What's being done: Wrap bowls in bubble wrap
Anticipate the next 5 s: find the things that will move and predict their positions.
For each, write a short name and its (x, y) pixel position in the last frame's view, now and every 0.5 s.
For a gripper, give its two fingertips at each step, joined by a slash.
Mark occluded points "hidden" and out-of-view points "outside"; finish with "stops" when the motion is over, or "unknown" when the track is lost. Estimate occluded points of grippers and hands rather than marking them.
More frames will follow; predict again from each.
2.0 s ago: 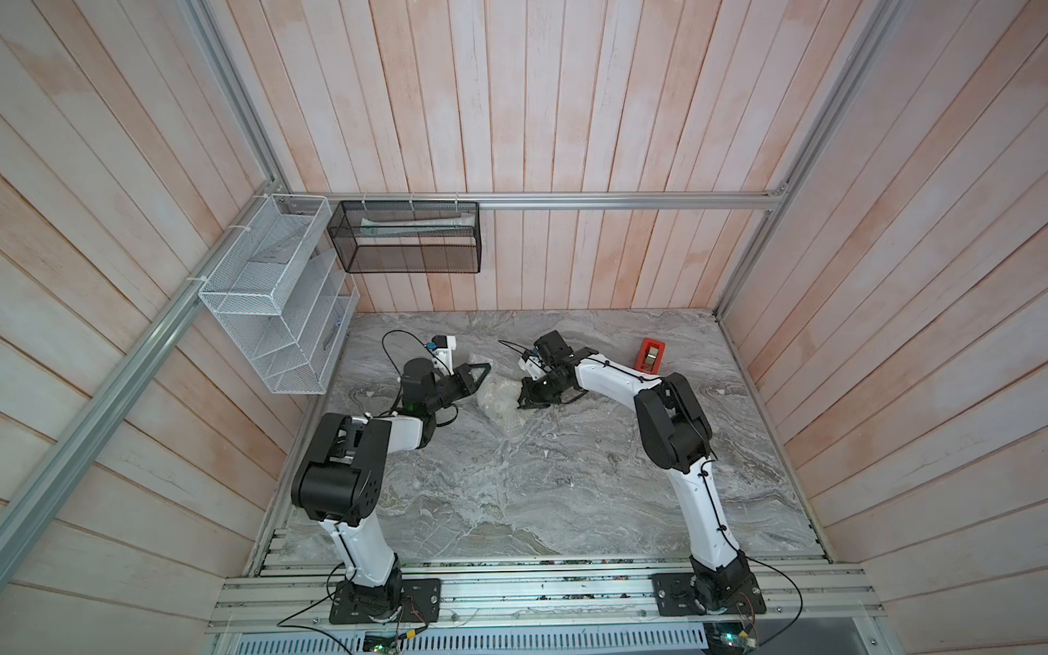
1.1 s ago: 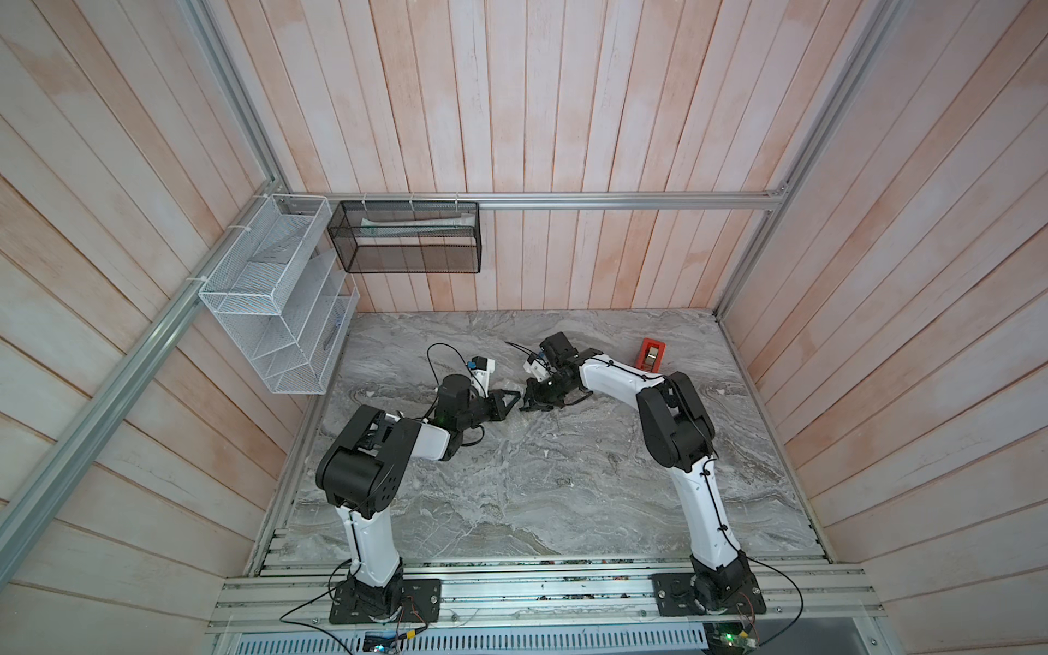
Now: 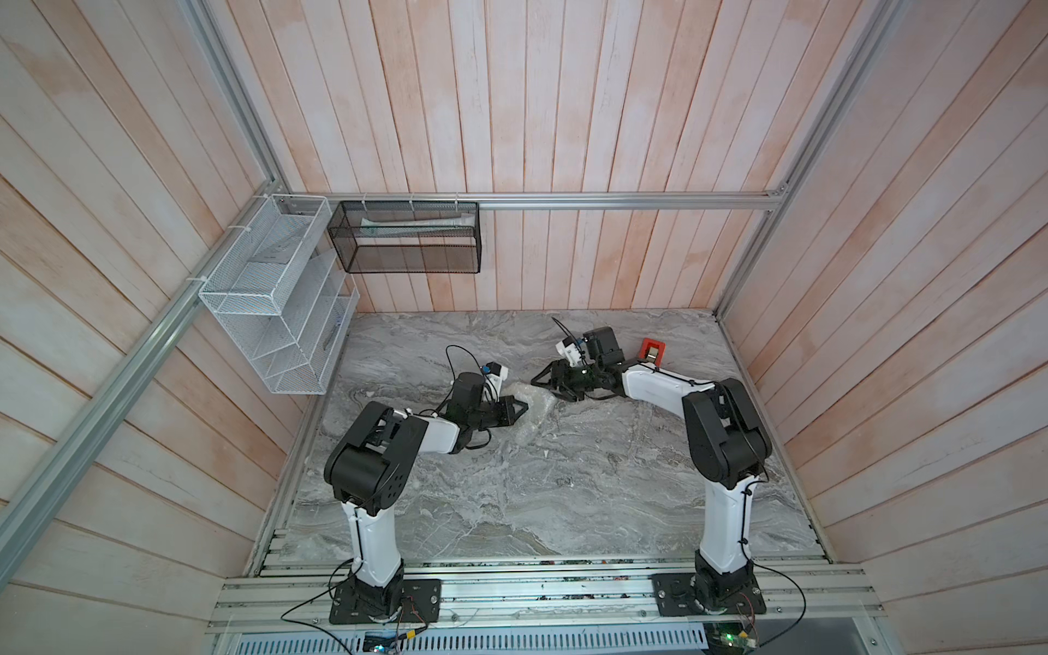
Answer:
robot's left gripper: (528, 407)/(528, 407) (530, 407)/(530, 407) (532, 407)/(532, 407) (533, 407)/(533, 407) (534, 408)/(534, 408) (534, 406)/(536, 405) (535, 399)/(543, 397) (514, 388)/(525, 385) (482, 390)/(497, 383) (493, 413)/(505, 406) (498, 416)/(504, 412)
robot's right gripper: (532, 382)/(543, 391) (525, 390)/(536, 396) (525, 396)/(537, 403) (530, 398)/(541, 406) (534, 401)/(542, 407) (536, 402)/(540, 405) (531, 410)/(534, 411) (530, 409)/(532, 409) (526, 408)/(528, 408) (527, 402)/(528, 402) (524, 398)/(526, 398)

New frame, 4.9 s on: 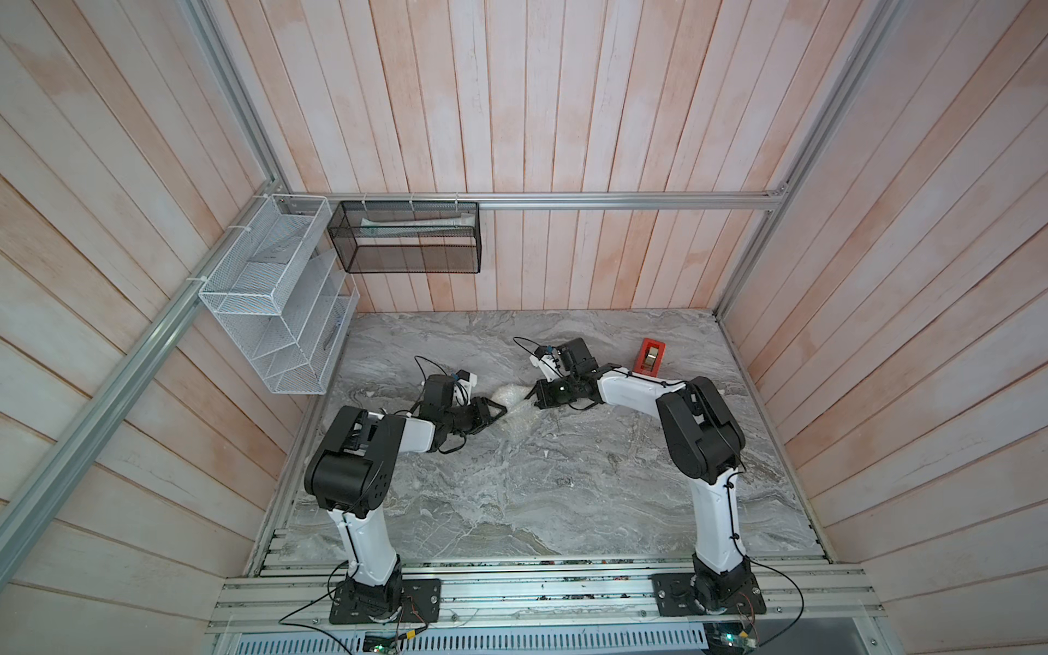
bubble-wrapped bowl: (513, 408) (511, 406) (506, 404) (483, 404) (478, 418) (478, 418) (478, 418) (478, 418) (481, 419) stops
red tape dispenser: (645, 367) (645, 367) (645, 367) (645, 367) (645, 367) (645, 367) (645, 367) (645, 367) (641, 372) (638, 378) (634, 385)
robot's left gripper: (498, 416)/(506, 411) (496, 415)/(501, 412) (491, 419)/(494, 416) (468, 420)/(470, 418) (463, 435)/(466, 432) (463, 435)/(465, 433) (463, 435)/(465, 433) (463, 435)/(465, 433) (466, 435)/(468, 433) stops
robot's right gripper: (525, 401)/(527, 400) (518, 391)/(528, 390) (554, 366)/(565, 369) (638, 356)/(647, 362) (647, 363)/(655, 369) (646, 369)/(652, 374) (643, 368)/(646, 371) (644, 368)/(644, 368) (646, 355)/(646, 355) (650, 345)/(650, 345) (640, 369)/(641, 369)

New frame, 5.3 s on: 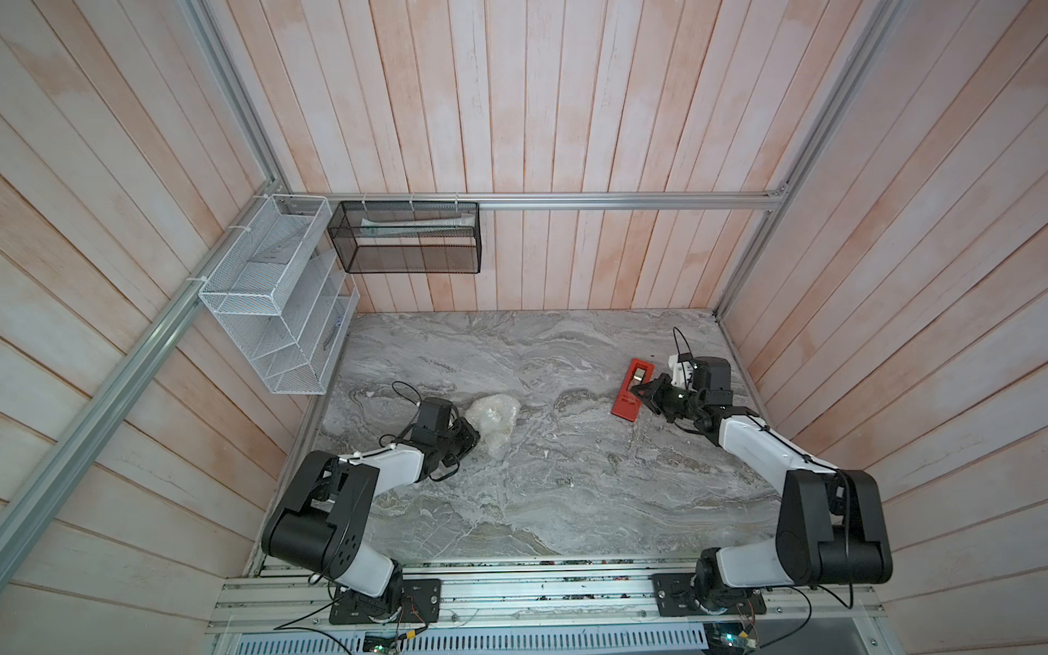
red tape dispenser: (632, 390) (629, 399) (626, 409) (623, 416) (621, 417) (618, 419) (617, 421) (614, 416) (605, 398) (602, 390) (601, 387)
robot's right gripper: (633, 388)/(633, 389) (636, 388)/(636, 388) (637, 379)/(637, 380) (624, 397)/(625, 397) (610, 431)/(610, 431) (606, 437)/(607, 438) (605, 448)/(605, 448) (604, 445)/(604, 446) (601, 423)/(601, 423) stops

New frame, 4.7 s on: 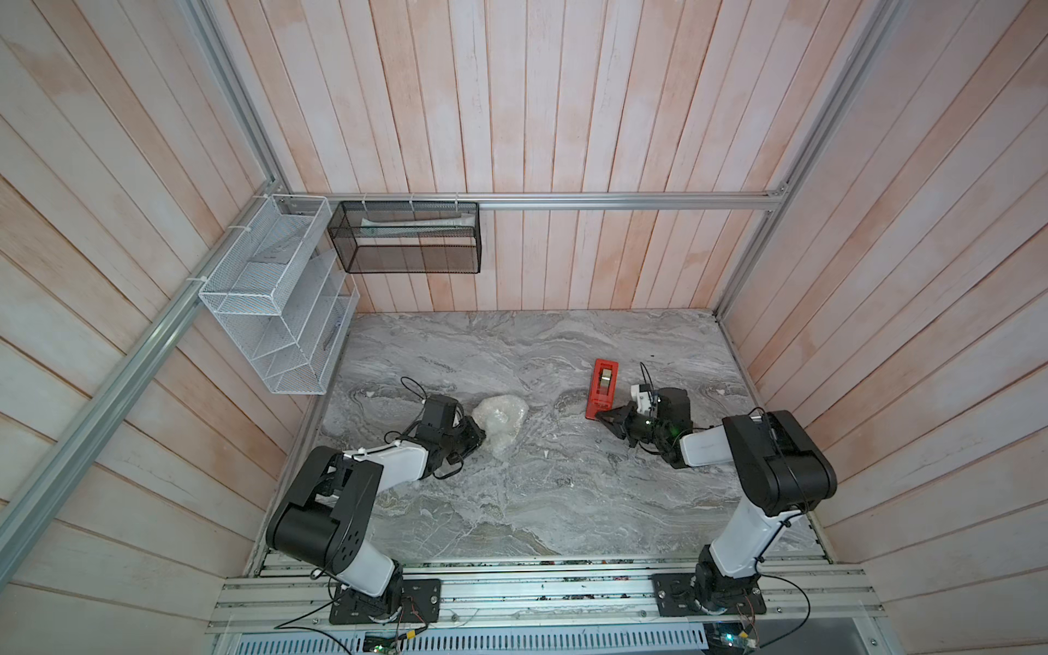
robot's right gripper: (598, 417)/(598, 417) (600, 423)/(600, 423) (546, 405)/(546, 405) (502, 417)/(502, 417) (492, 419)/(492, 419) (490, 423)/(490, 423) (501, 423)/(501, 423) (503, 417)/(503, 417) stops

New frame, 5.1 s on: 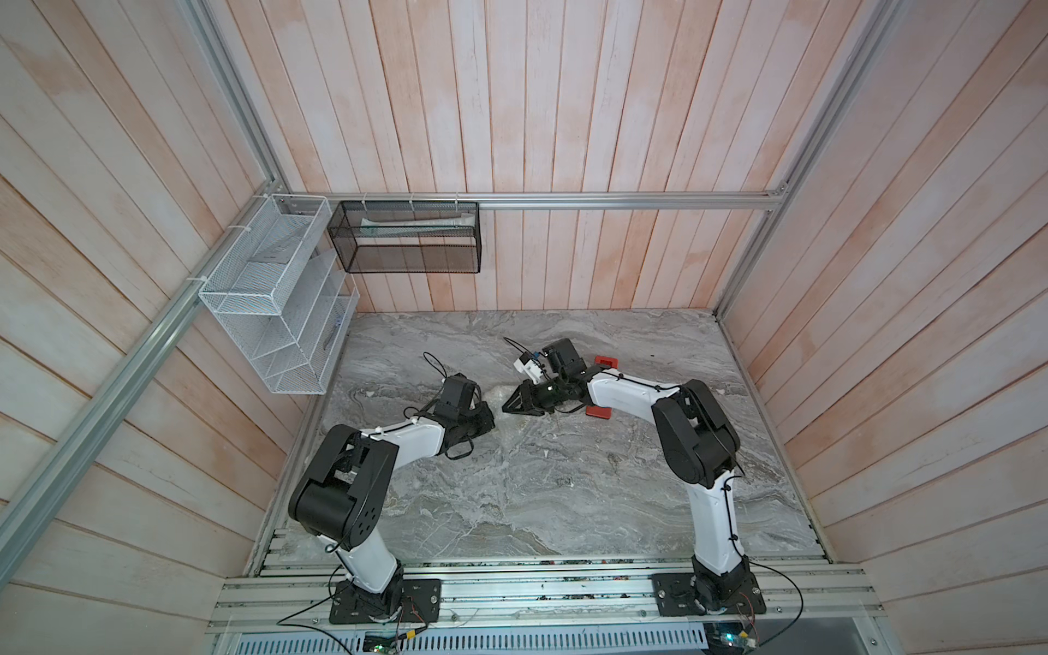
robot's right gripper: (503, 409)/(508, 411) (508, 410)/(513, 411) (513, 413)/(514, 413) (509, 413)/(509, 413) (511, 408)/(511, 408) (513, 409)/(513, 409) (516, 410)/(516, 410) (524, 413)/(524, 413) (525, 423)/(525, 423) stops

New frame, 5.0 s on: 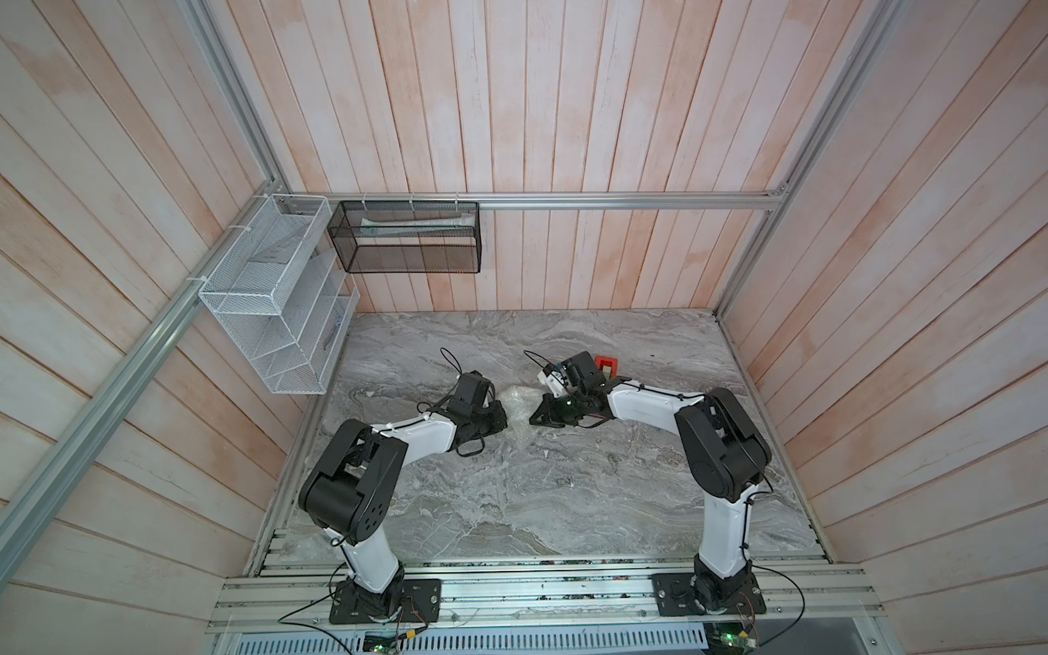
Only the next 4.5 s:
bubble-wrapped bowl: (519, 409) (513, 404) (495, 390) stops
robot's left gripper: (501, 419)/(504, 418) (488, 415)/(492, 414) (468, 390)/(478, 384) (463, 393)/(479, 382) (440, 381)/(462, 366) (361, 399)/(395, 374) (356, 414)/(393, 395) (373, 406)/(412, 397) stops
robot's right gripper: (533, 422)/(533, 422) (555, 401)/(558, 402) (583, 391)/(588, 393) (584, 390)/(591, 393) (590, 387)/(601, 390) (644, 378)/(678, 390) (690, 391)/(731, 406) (686, 397)/(726, 409) (679, 397)/(719, 405) (679, 396)/(719, 405)

